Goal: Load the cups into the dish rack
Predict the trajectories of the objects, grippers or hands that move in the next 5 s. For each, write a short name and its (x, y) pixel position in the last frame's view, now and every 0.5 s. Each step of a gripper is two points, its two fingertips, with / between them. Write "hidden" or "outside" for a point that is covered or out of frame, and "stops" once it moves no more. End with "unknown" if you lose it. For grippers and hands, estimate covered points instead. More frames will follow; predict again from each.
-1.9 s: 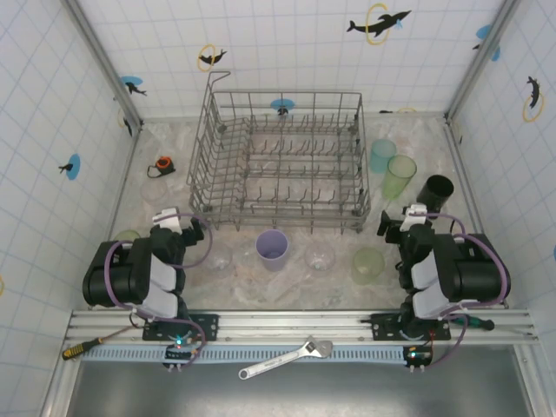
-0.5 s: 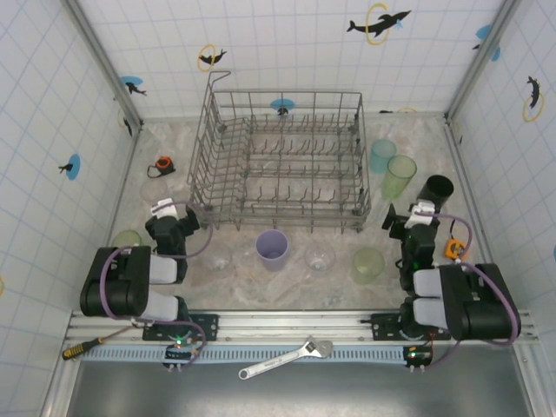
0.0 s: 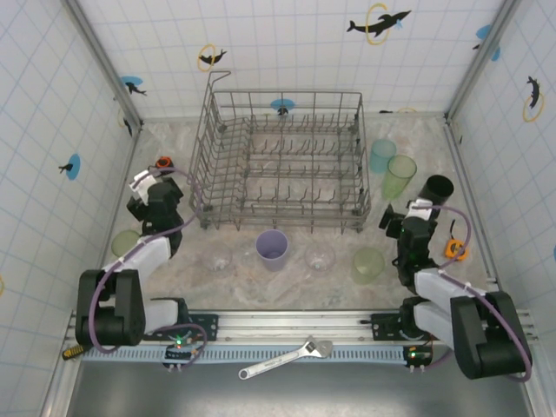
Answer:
tall green translucent cup: (399, 176) (399, 176) (399, 176) (399, 176) (399, 176) (399, 176) (400, 174) (404, 159) (409, 145) (389, 117) (344, 113)
robot's left gripper: (134, 197)/(161, 180) (132, 187)/(159, 167) (149, 181)/(176, 163) (145, 161)/(174, 144) (147, 155)/(177, 141) (146, 155)/(177, 140) (148, 156)/(178, 142) (150, 158)/(180, 144) (152, 158)/(181, 143) (153, 137)/(181, 121) (187, 119)/(212, 103)
robot's right gripper: (391, 206)/(422, 214) (400, 178)/(431, 191) (395, 174)/(427, 185) (393, 154)/(425, 164) (388, 159)/(408, 164) (384, 158)/(395, 160) (383, 165)/(391, 166) (387, 166)/(388, 166) (401, 144)/(402, 144) (396, 96)/(397, 97) (342, 96)/(343, 96)

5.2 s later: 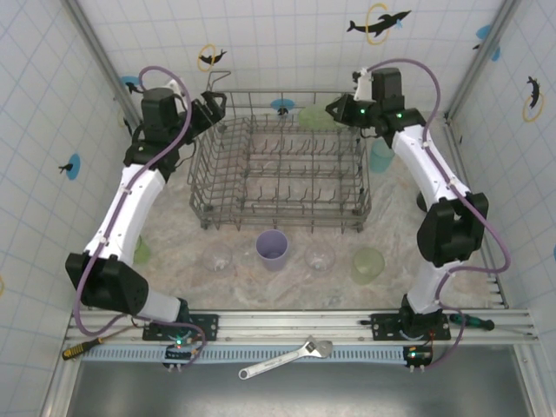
tall green translucent cup: (321, 118) (306, 116) (296, 112) (289, 112) (285, 118) (281, 121) (281, 121) (279, 115) (276, 105) (269, 119) (275, 128)
robot's left gripper: (202, 114)/(225, 98) (232, 109)/(249, 91) (251, 117)/(264, 96) (254, 116)/(264, 93) (260, 118)/(267, 95) (262, 118)/(268, 99) (263, 119)/(267, 104) (259, 104)/(266, 90) (254, 96)/(267, 85) (249, 104)/(268, 97) (260, 111)/(279, 108)
robot's right gripper: (327, 108)/(328, 109) (318, 117)/(318, 118) (315, 109)/(315, 109) (311, 116)/(311, 116) (306, 122)/(306, 122) (299, 121)/(299, 121) (299, 120)/(297, 123) (306, 126)/(318, 128) (330, 160)/(357, 160) (346, 183)/(376, 181) (351, 193)/(382, 190)

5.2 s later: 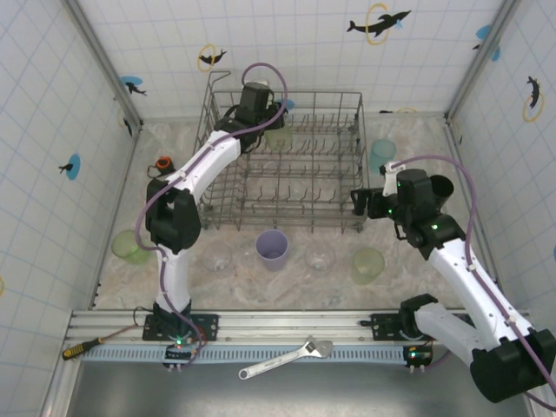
tall green translucent cup: (277, 132) (274, 123) (271, 129) (271, 137) (271, 140) (270, 142) (268, 134) (271, 131) (275, 136) (276, 140) (275, 142)
robot's left gripper: (261, 113)/(281, 111) (259, 103)/(280, 102) (257, 108)/(278, 108) (257, 119)/(277, 119) (256, 123)/(275, 122) (255, 123)/(274, 121) (248, 110)/(268, 108) (254, 107)/(274, 104) (260, 121)/(280, 120) (264, 119)/(284, 121) (266, 123)/(285, 125)

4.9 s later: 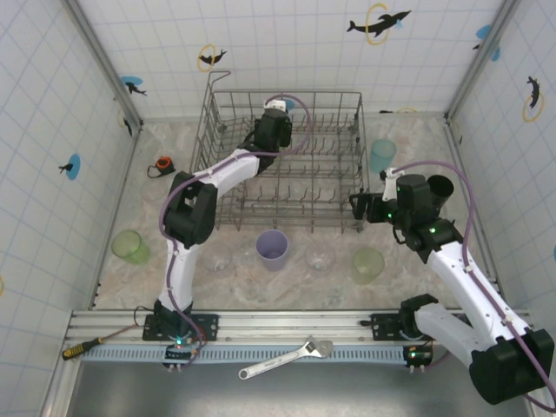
robot's left gripper: (266, 123)/(285, 125) (256, 126)/(285, 128) (247, 106)/(278, 104) (236, 127)/(268, 125) (234, 149)/(266, 148) (233, 165)/(264, 165) (234, 169)/(264, 169) (233, 169)/(263, 165) (226, 154)/(257, 149) (229, 154)/(260, 151) (234, 157)/(265, 156)
robot's right gripper: (351, 198)/(381, 198) (350, 198)/(380, 198) (352, 191)/(382, 191) (356, 168)/(388, 170) (373, 152)/(405, 158) (388, 156)/(414, 166) (394, 136)/(410, 143) (394, 148)/(407, 154) (393, 139)/(406, 146) (382, 153)/(392, 158) (387, 159)/(388, 160)

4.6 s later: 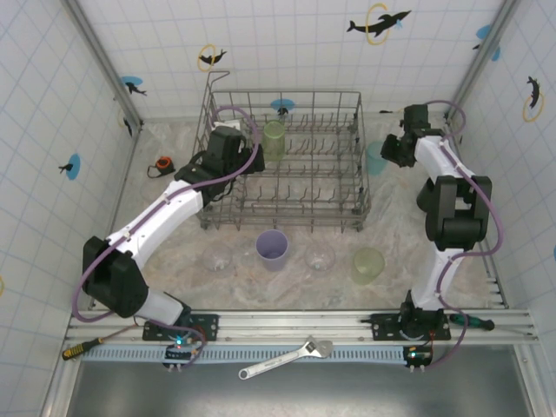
teal translucent cup: (377, 158) (387, 147) (396, 136) (373, 118) (345, 119) (315, 124) (302, 126) (294, 126) (291, 125) (292, 120) (295, 112)
robot's left gripper: (230, 154)/(261, 151) (234, 159)/(265, 157) (241, 155)/(271, 152) (250, 147)/(278, 142) (262, 138)/(282, 127) (278, 132)/(287, 115) (281, 129)/(286, 111) (282, 131)/(288, 112) (287, 129)/(290, 115) (287, 129)/(290, 117) (286, 111)/(294, 100)
robot's right gripper: (383, 153)/(392, 157) (388, 159)/(389, 159) (408, 140)/(409, 140) (391, 121)/(392, 122) (353, 127)/(353, 127) (329, 127)/(329, 127) (316, 127)/(316, 128) (305, 130)/(305, 130) (301, 129)/(302, 129) (301, 126)/(303, 130) (327, 125)/(337, 132)

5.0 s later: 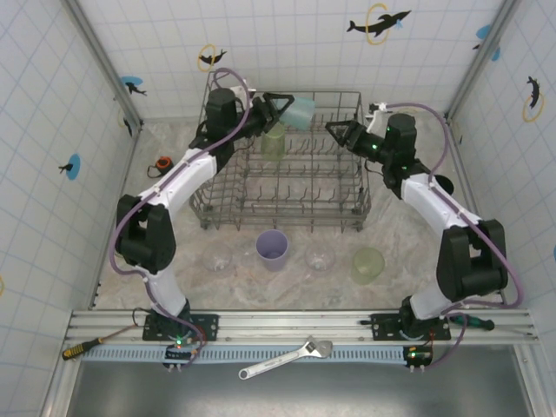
teal translucent cup: (295, 112) (306, 113) (318, 123) (309, 127) (307, 133) (306, 140) (306, 144) hidden (308, 149) stops
robot's left gripper: (286, 111)/(293, 100) (292, 108)/(306, 100) (304, 115)/(321, 113) (297, 118)/(315, 118) (297, 123)/(315, 125) (300, 131)/(317, 135) (301, 135)/(318, 141) (299, 136)/(325, 146) (301, 116)/(330, 124) (293, 116)/(324, 122) (270, 139)/(302, 142)
robot's right gripper: (327, 125)/(337, 131) (355, 139)/(378, 147) (375, 156)/(401, 164) (377, 166)/(403, 174) (375, 171)/(401, 179) (374, 174)/(400, 182) (374, 174)/(399, 181) (374, 174)/(399, 181) (373, 174)/(398, 182) (374, 180)/(399, 190) (370, 191)/(400, 200)

